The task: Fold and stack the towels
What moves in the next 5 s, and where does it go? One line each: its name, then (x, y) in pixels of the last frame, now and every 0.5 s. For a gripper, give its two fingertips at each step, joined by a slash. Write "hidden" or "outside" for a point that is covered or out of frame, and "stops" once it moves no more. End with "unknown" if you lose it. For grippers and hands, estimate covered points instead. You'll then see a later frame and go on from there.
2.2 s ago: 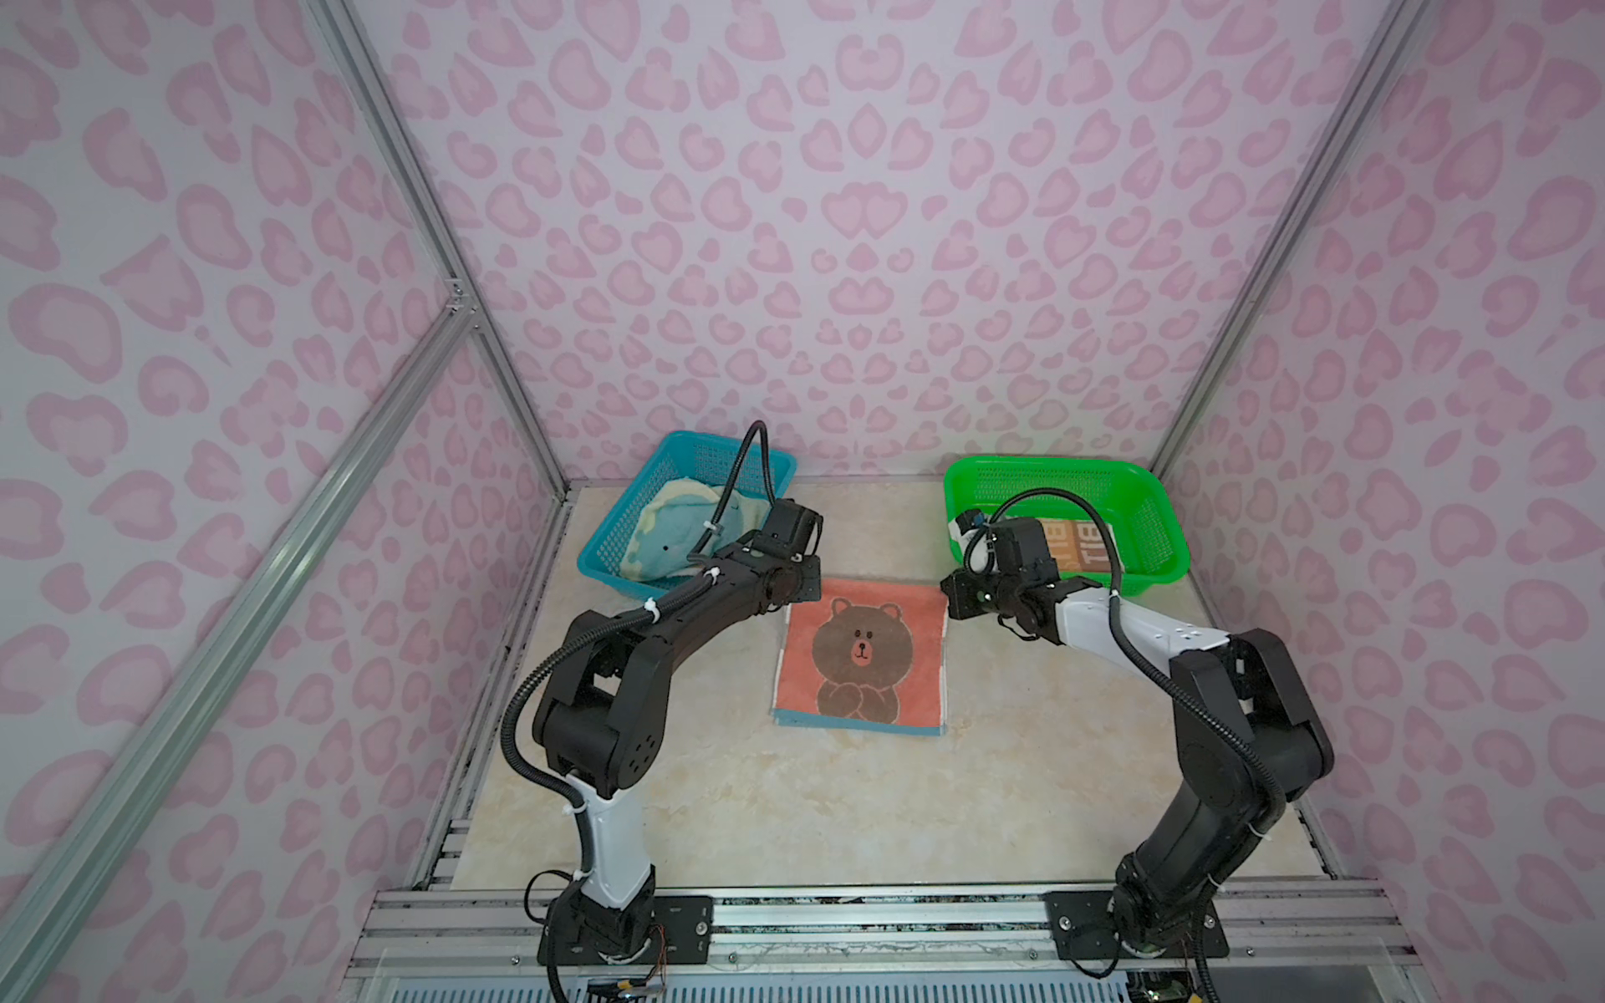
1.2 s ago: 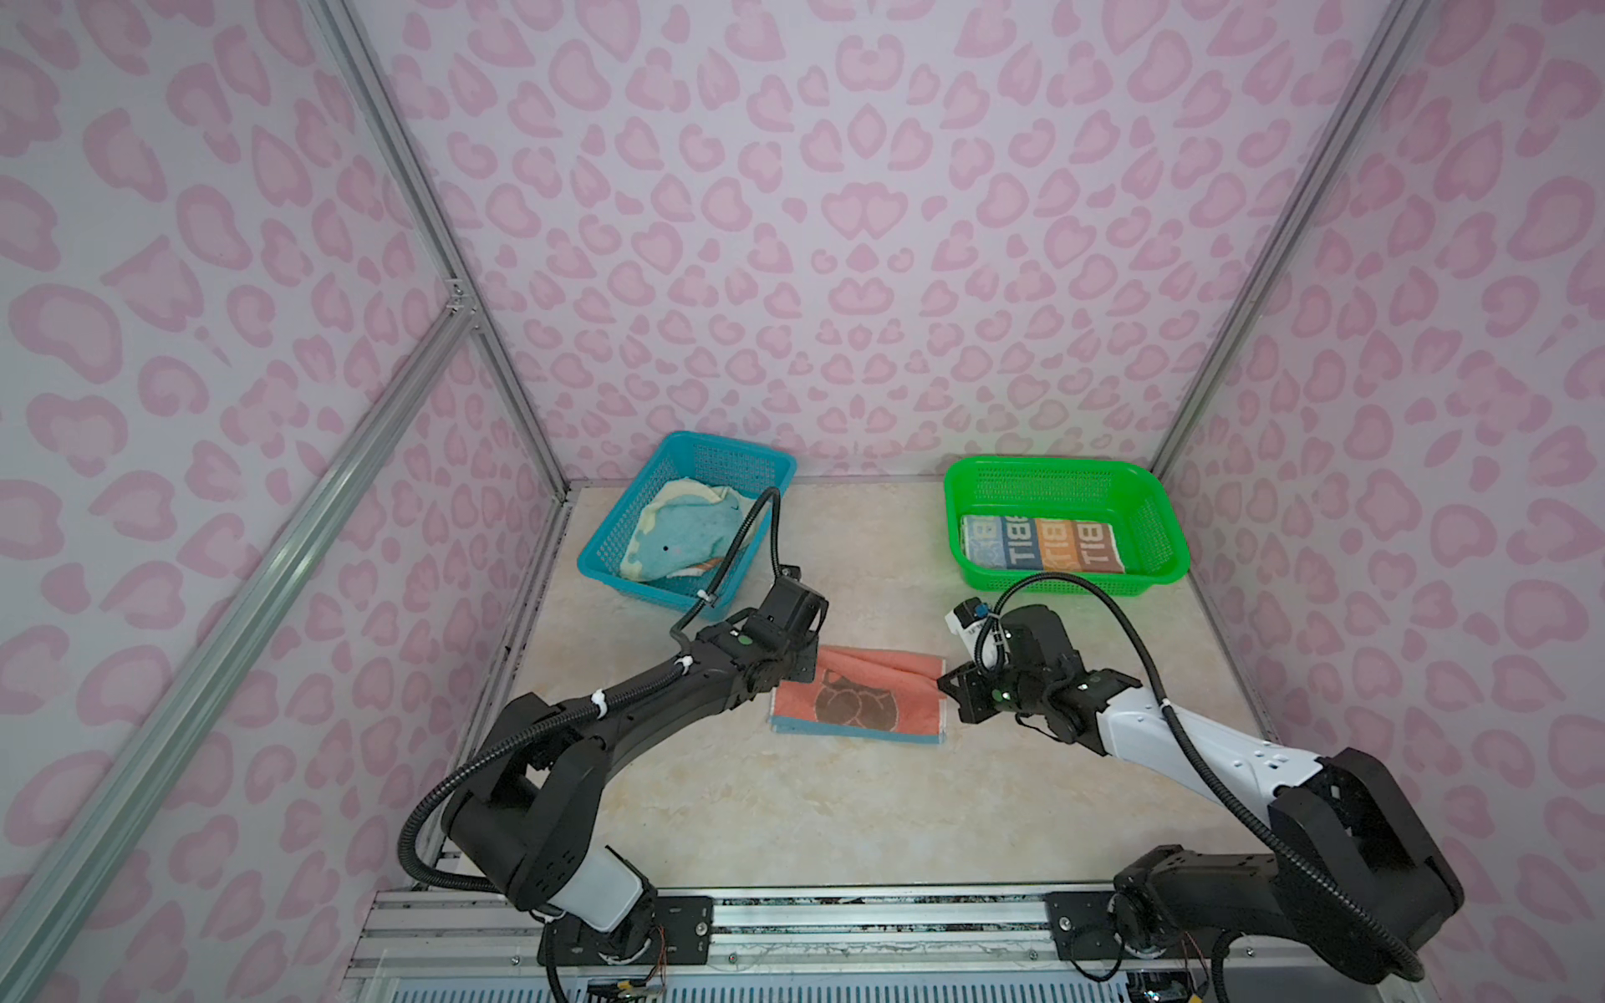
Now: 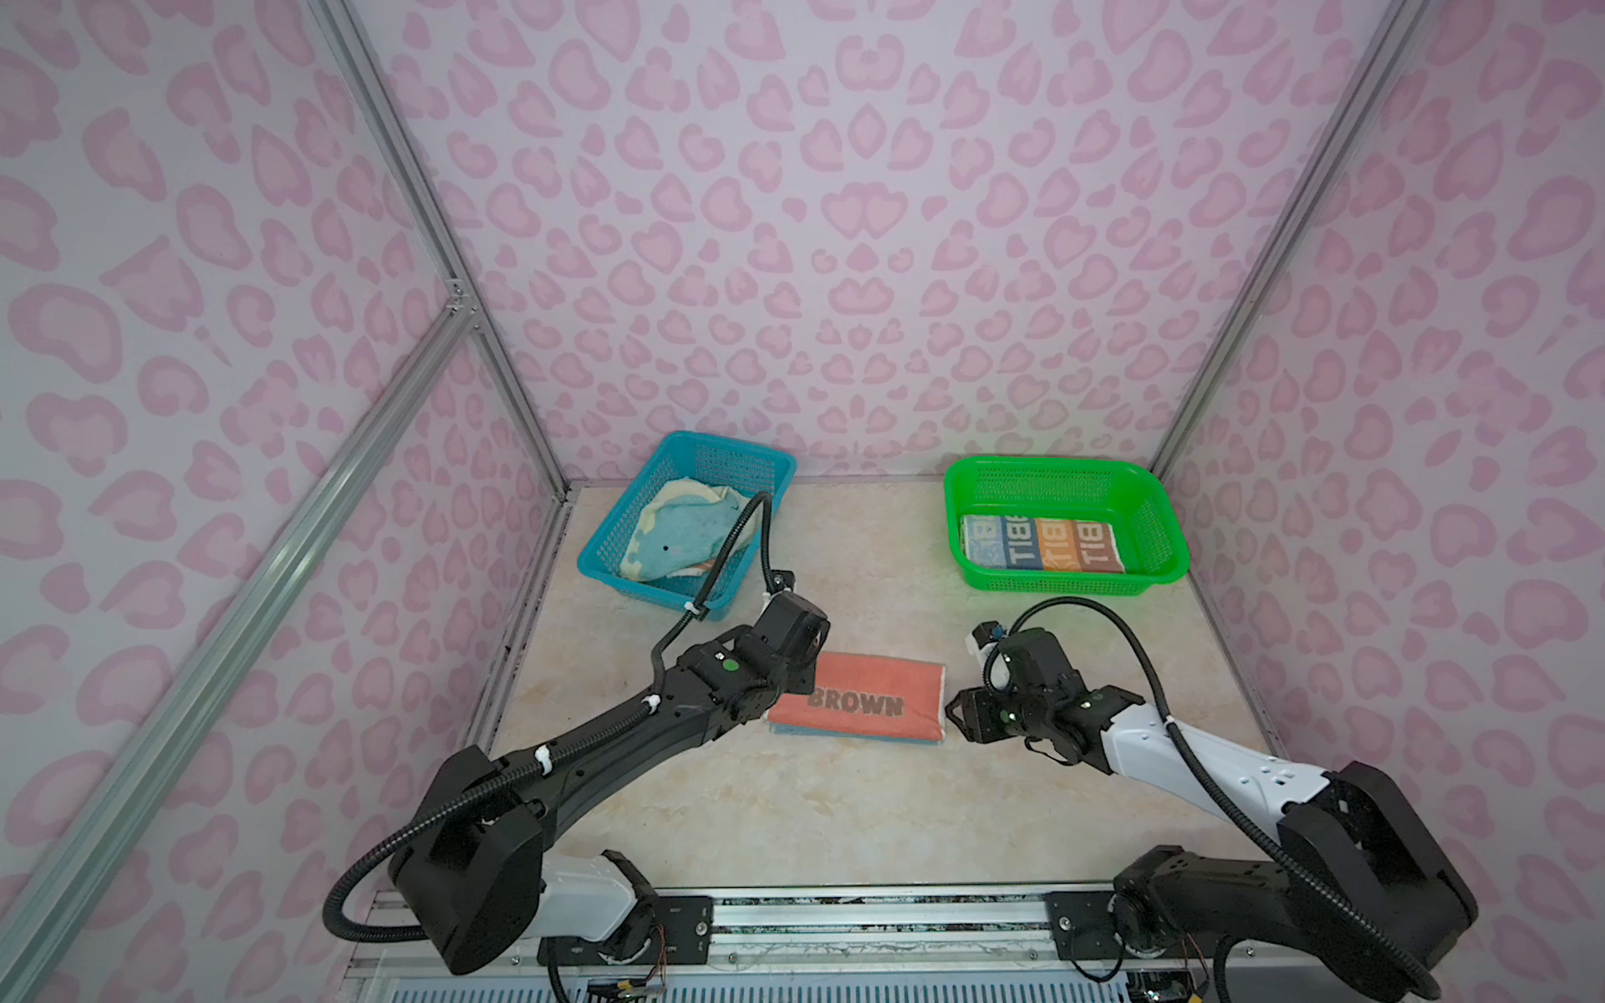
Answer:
orange bear towel: (860, 697) (863, 697) (866, 696) (867, 689) (865, 659) (880, 582) (951, 506) (997, 516) (1031, 541) stops
robot's left gripper: (771, 650)/(807, 653) (787, 690)/(820, 694) (789, 702)/(820, 706) (793, 697)/(824, 700) (780, 687)/(840, 694) (767, 657)/(829, 660) (759, 654)/(823, 657) (756, 657)/(819, 660) (758, 655)/(821, 658) (756, 653)/(819, 656) (728, 636)/(792, 630)
robot's right gripper: (947, 711)/(976, 706) (935, 713)/(968, 711) (930, 706)/(959, 705) (908, 690)/(915, 690) (902, 645)/(904, 645) (919, 551)/(921, 551) (984, 479)/(985, 479) (1052, 512)/(1053, 512) (1087, 530)/(1097, 530) (1066, 520)/(1123, 521) (993, 551)/(1050, 538)

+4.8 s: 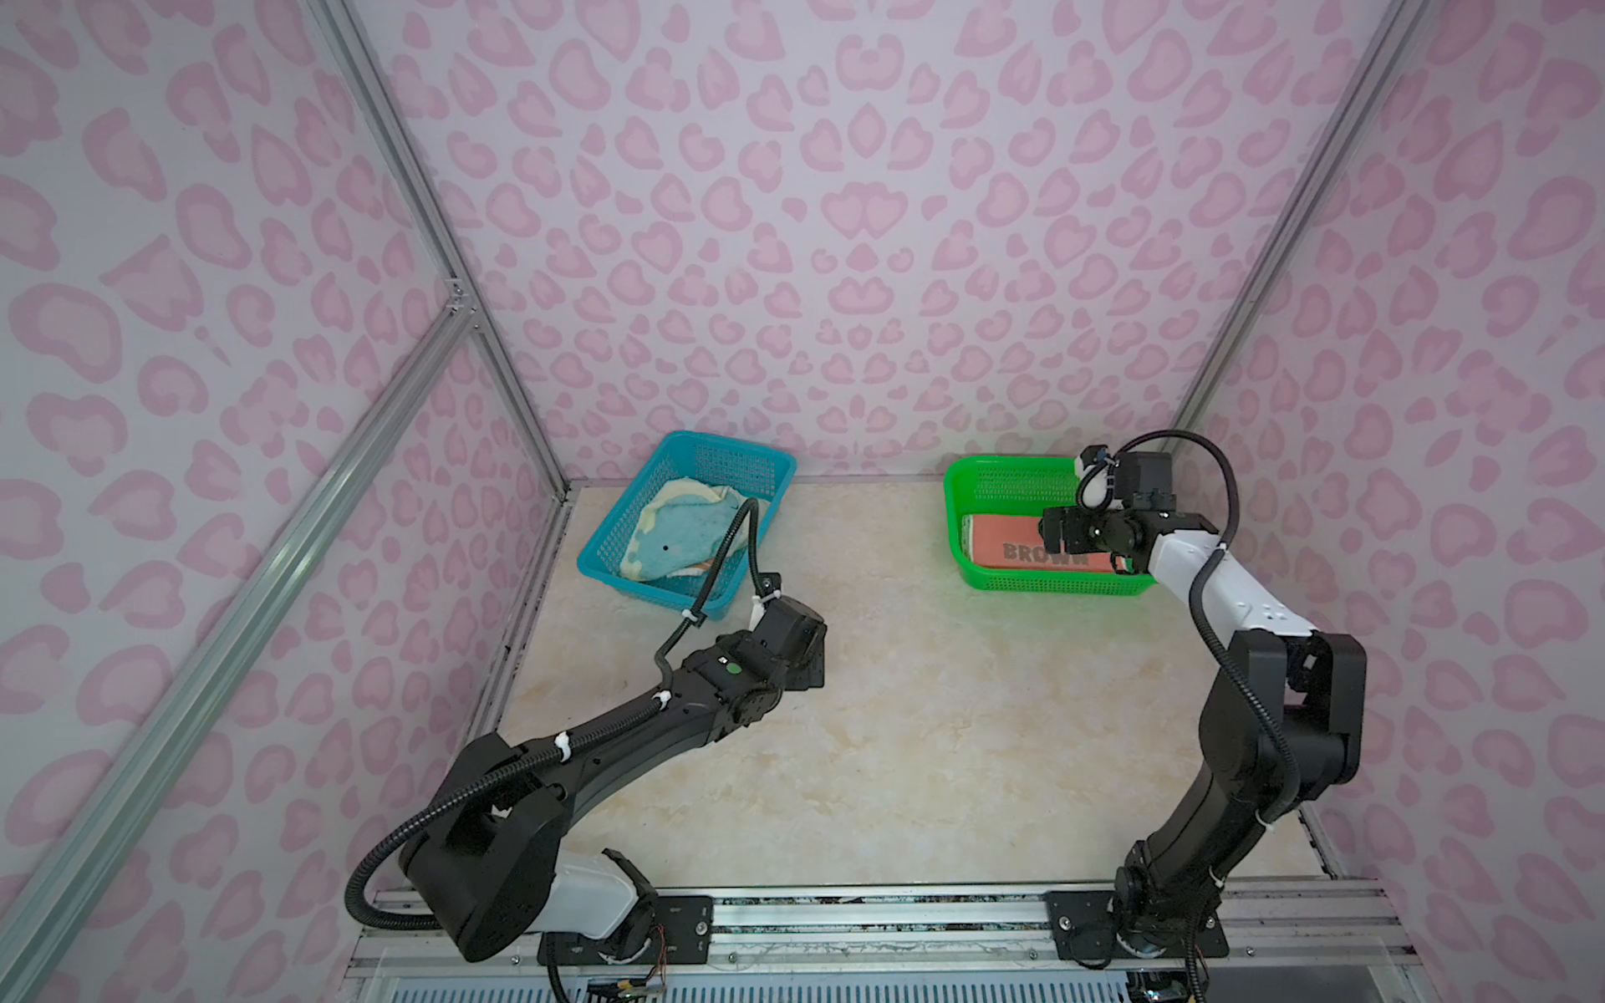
blue and cream towel: (687, 529) (687, 529) (687, 529) (687, 529) (687, 529) (687, 529) (689, 529) (693, 521) (740, 520) (841, 594) (878, 664)
robot's left gripper: (745, 647)/(808, 648) (720, 593)/(783, 581) (675, 551)/(732, 530) (670, 541)/(717, 521) (687, 541)/(720, 530) (703, 538)/(705, 538) (703, 540)/(704, 539) (692, 494)/(693, 494) (726, 477)/(727, 477) (855, 547)/(857, 547) (856, 668)/(858, 669)
robot's right gripper: (1040, 528)/(1098, 523) (919, 603)/(969, 575) (884, 646)/(929, 610) (888, 668)/(932, 631) (881, 671)/(925, 636) (878, 671)/(922, 636) (877, 669)/(921, 634) (878, 671)/(921, 636) (890, 654)/(940, 621) (991, 616)/(1056, 609) (985, 634)/(1047, 619)

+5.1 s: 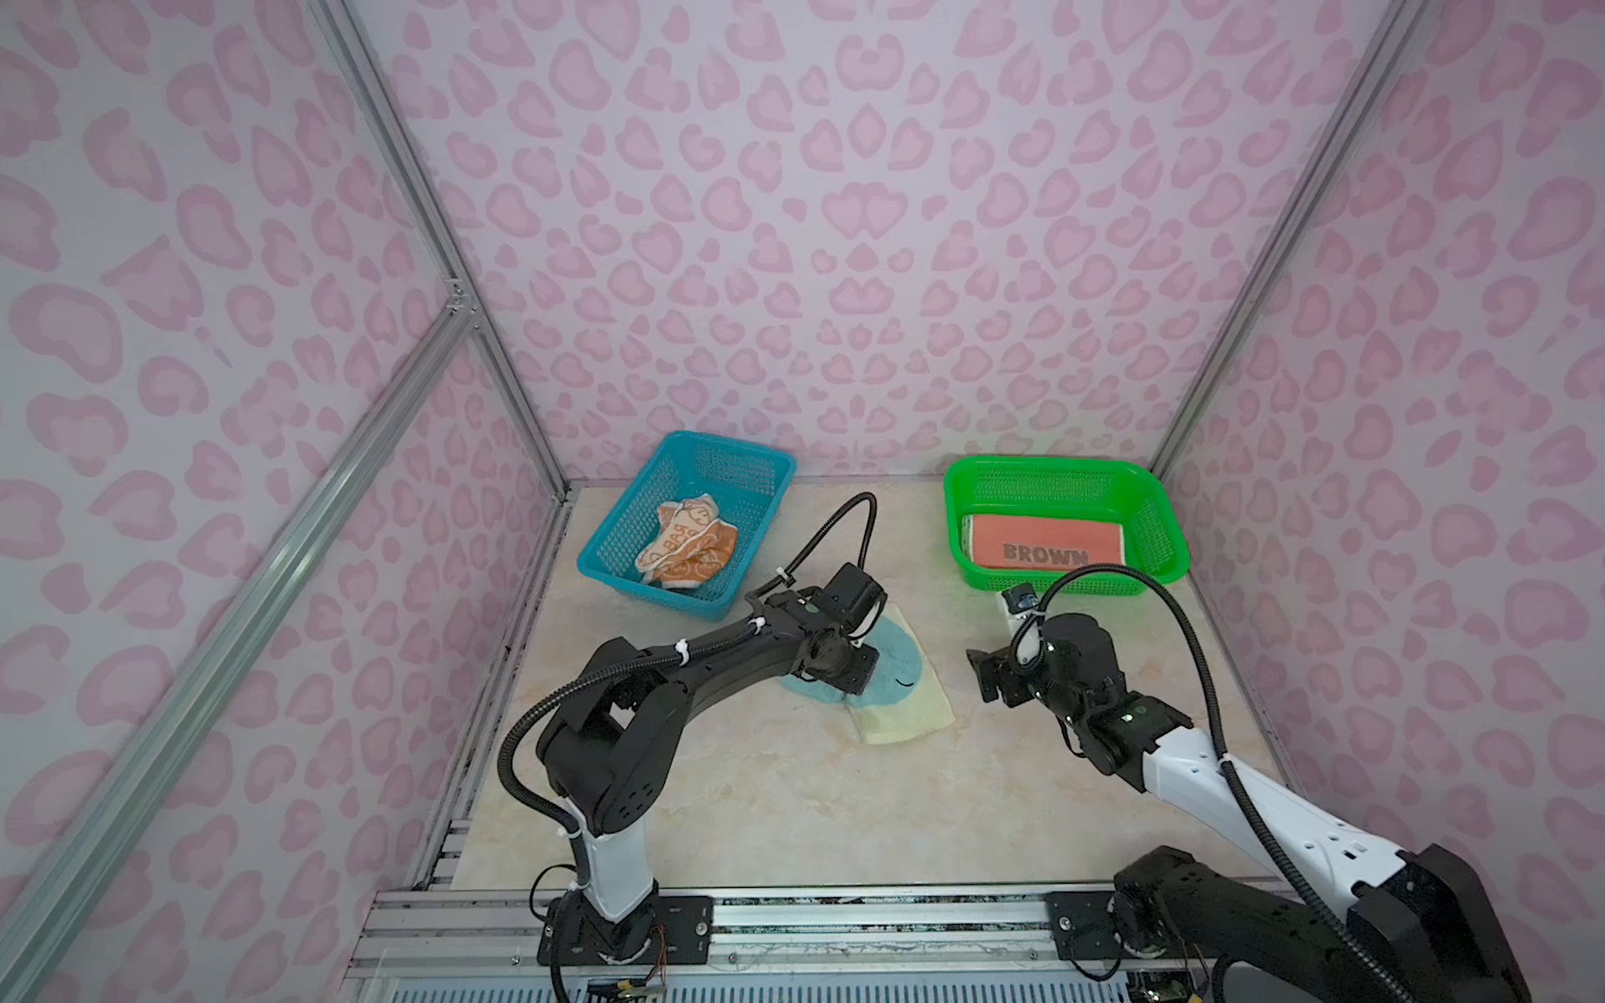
robot's left gripper: (846, 669)/(861, 676) (816, 643)/(862, 661) (752, 623)/(807, 628) (735, 624)/(789, 624) (733, 623)/(787, 623) (733, 622)/(786, 622) (739, 620)/(791, 621) (786, 622)/(839, 637) (834, 634)/(893, 664) (870, 630)/(905, 645) (882, 638)/(884, 639)
robot's right gripper: (969, 653)/(1026, 630) (948, 688)/(974, 633) (956, 731)/(956, 681) (952, 725)/(944, 684) (948, 733)/(939, 701) (939, 718)/(939, 717) (914, 657)/(914, 656) (918, 626)/(918, 625) (911, 615)/(912, 614) (908, 613)/(909, 612) (921, 621)/(923, 620)

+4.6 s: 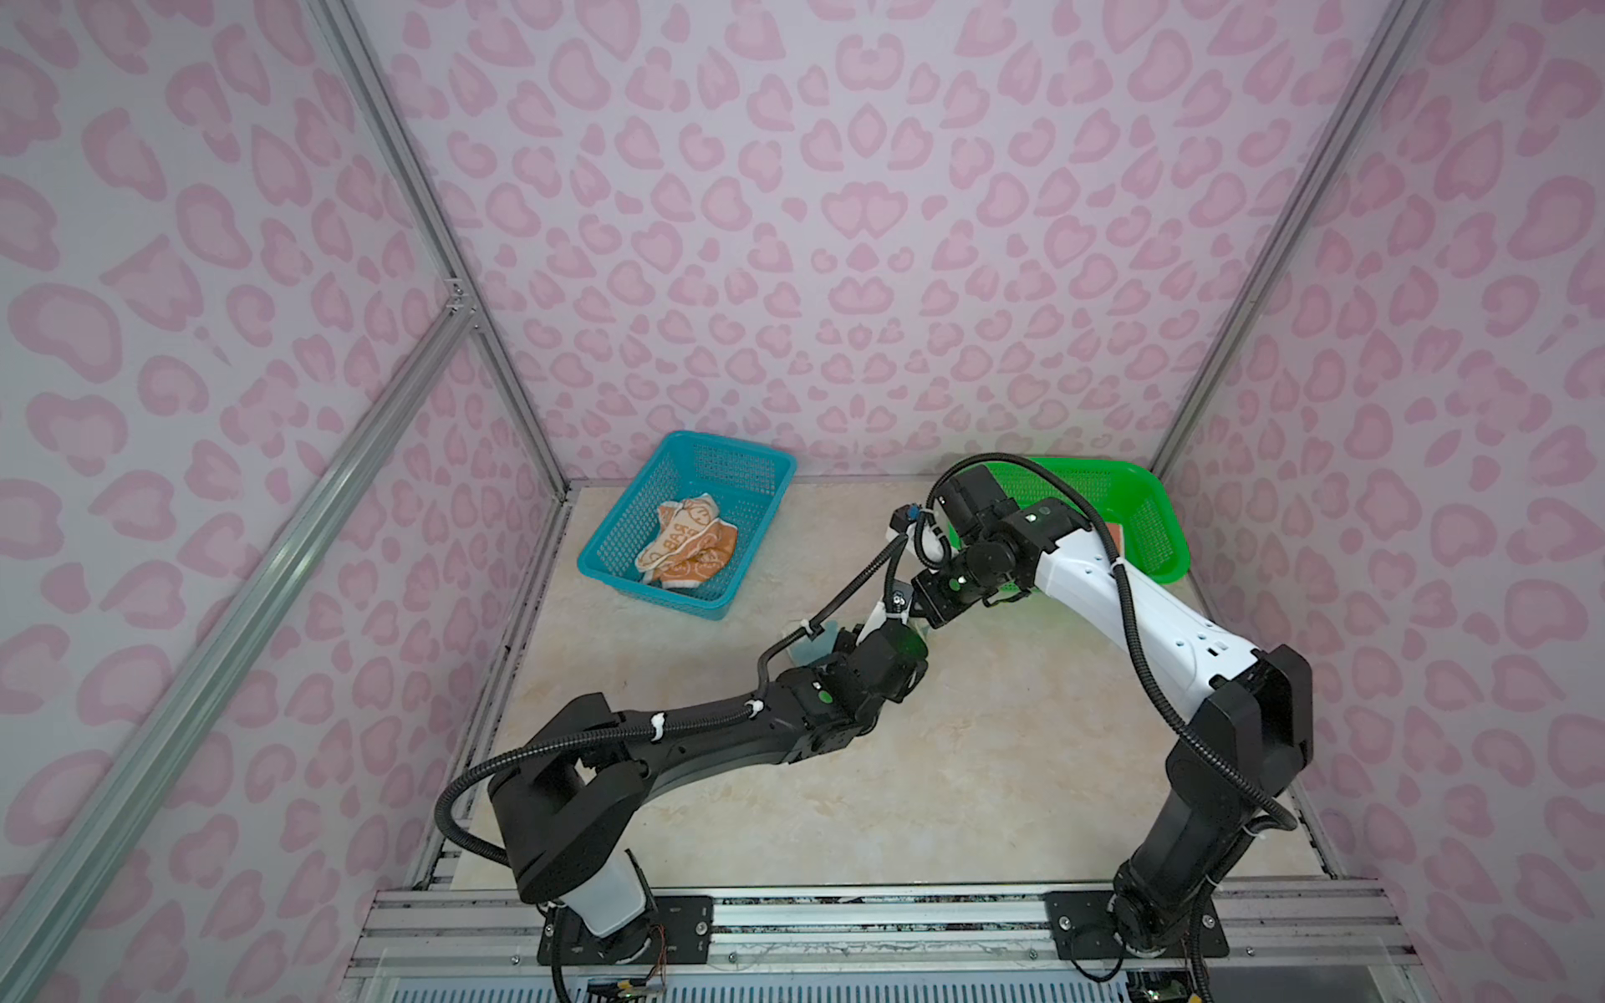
blue and cream towel: (855, 657) (855, 665) (857, 677) (859, 682) (863, 680) (863, 680) (865, 680) (867, 680) (880, 676) (896, 672) (904, 676)
robot's left gripper: (878, 630)/(895, 638) (883, 646)/(885, 647) (880, 694)/(881, 695) (882, 700)/(884, 701) (884, 689)/(886, 691) (886, 687)/(887, 689) (882, 683)/(883, 685) (880, 681)/(882, 683) (860, 645)/(882, 663) (843, 626)/(896, 660) (859, 626)/(923, 650)
robot's right gripper: (910, 612)/(911, 611) (923, 633)/(925, 632) (931, 670)/(942, 658) (924, 687)/(956, 631) (930, 674)/(957, 614) (912, 681)/(922, 631) (914, 676)/(918, 652) (919, 653)/(919, 651) (921, 604)/(921, 602) (937, 592)/(938, 591) (917, 563)/(919, 562)

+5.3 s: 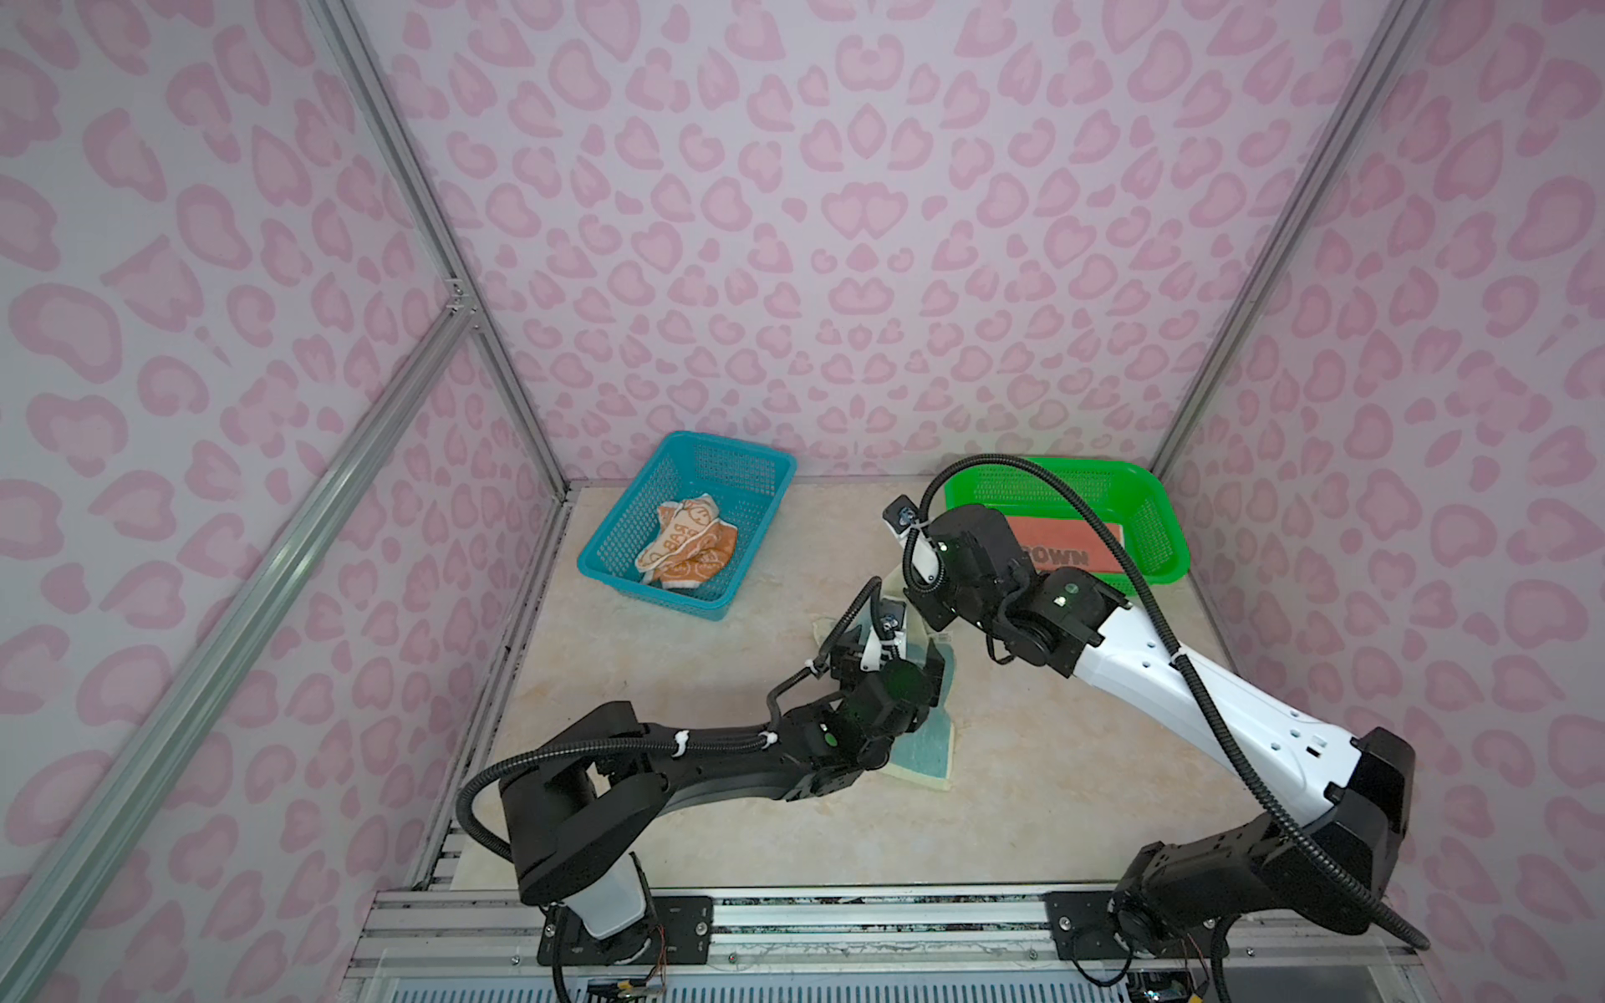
blue and cream towel: (900, 695) (898, 695) (899, 686) (901, 678) (905, 672) (899, 634) (893, 597) (887, 602) (894, 639) (902, 648) (886, 638)
robot's left gripper: (864, 628)/(930, 642) (872, 626)/(938, 635) (885, 636)/(904, 638) (884, 626)/(886, 626) (851, 630)/(853, 631) (828, 587)/(829, 587) (821, 507)/(823, 508) (804, 533)/(806, 535) (790, 546)/(791, 547) (814, 531)/(815, 532) (794, 529)/(795, 530)
robot's right gripper: (918, 563)/(919, 561) (909, 564)/(911, 562) (912, 559)/(914, 557) (947, 550)/(949, 549) (973, 582)/(975, 581) (970, 573)/(971, 572) (995, 472)/(997, 471) (1003, 483)/(1005, 481) (1005, 497)/(1007, 495) (989, 505)/(990, 503) (944, 515)/(946, 514)

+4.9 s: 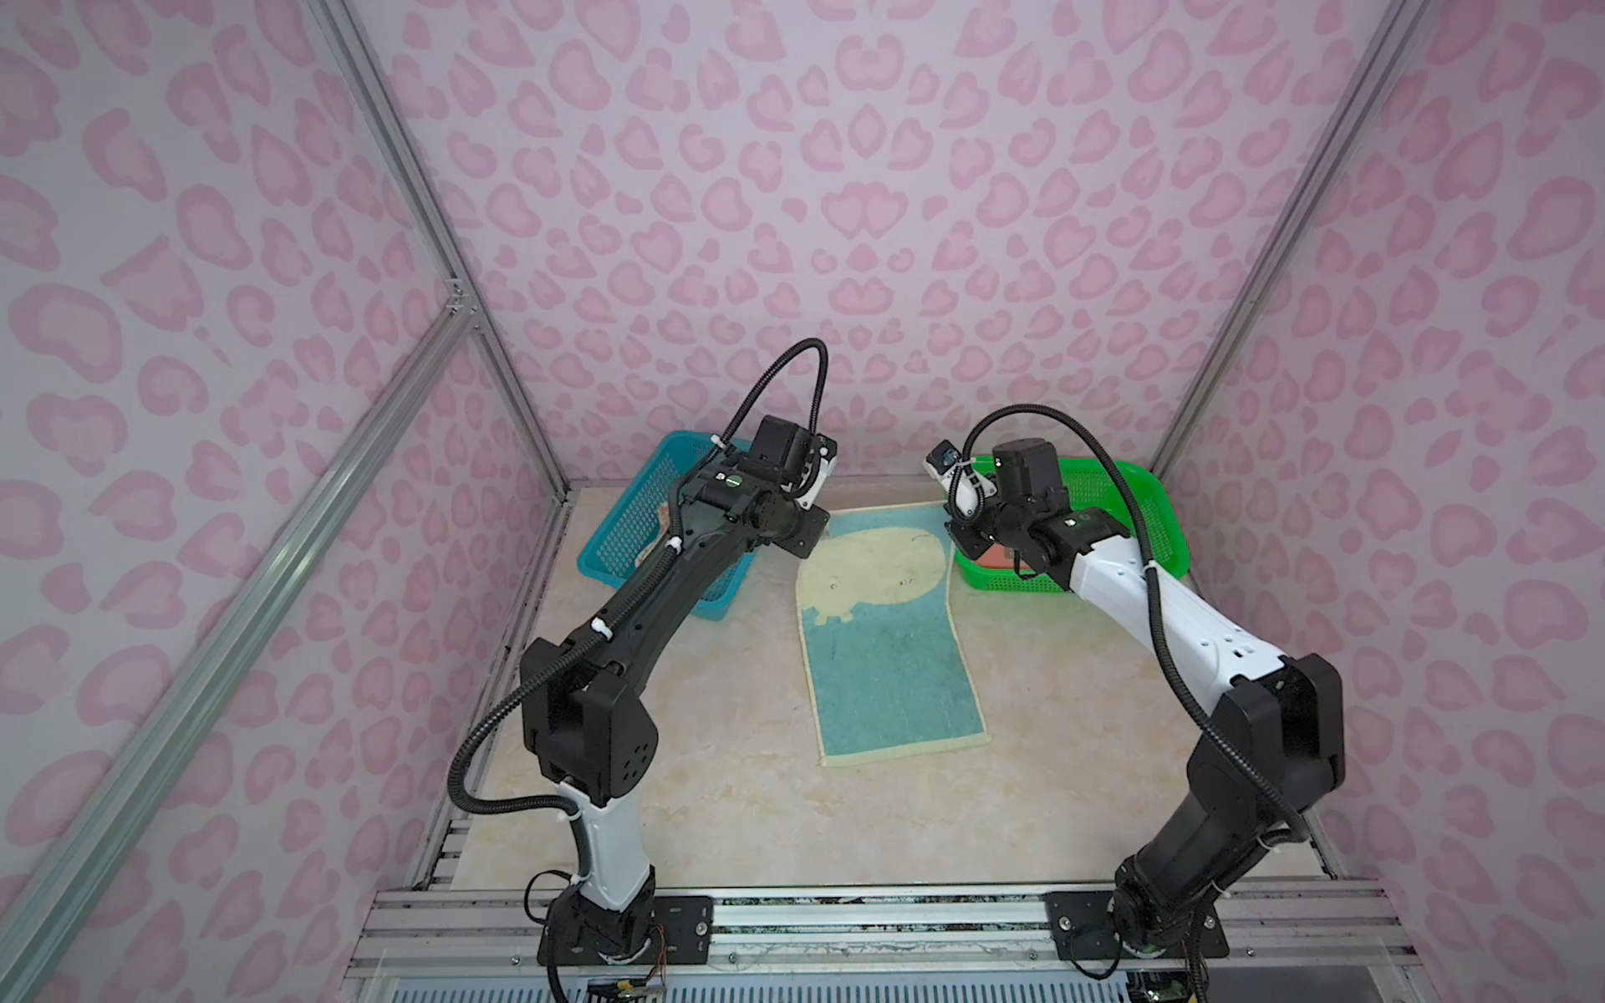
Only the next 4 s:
blue and cream towel: (885, 634) (888, 651) (890, 668) (893, 685) (893, 690) stops
robot's left gripper: (800, 524)/(801, 525) (799, 564)/(800, 565) (819, 628)/(820, 629) (822, 687)/(823, 688) (824, 721)/(825, 722) (817, 751)/(826, 761) (809, 729)/(844, 765) (768, 643)/(817, 654) (772, 636)/(814, 639)
robot's right gripper: (952, 507)/(953, 505) (945, 538)/(946, 537) (965, 601)/(966, 599) (976, 656)/(977, 654) (978, 694)/(979, 692) (982, 735)/(986, 717) (997, 697)/(1006, 676) (955, 628)/(970, 614) (929, 617)/(945, 607)

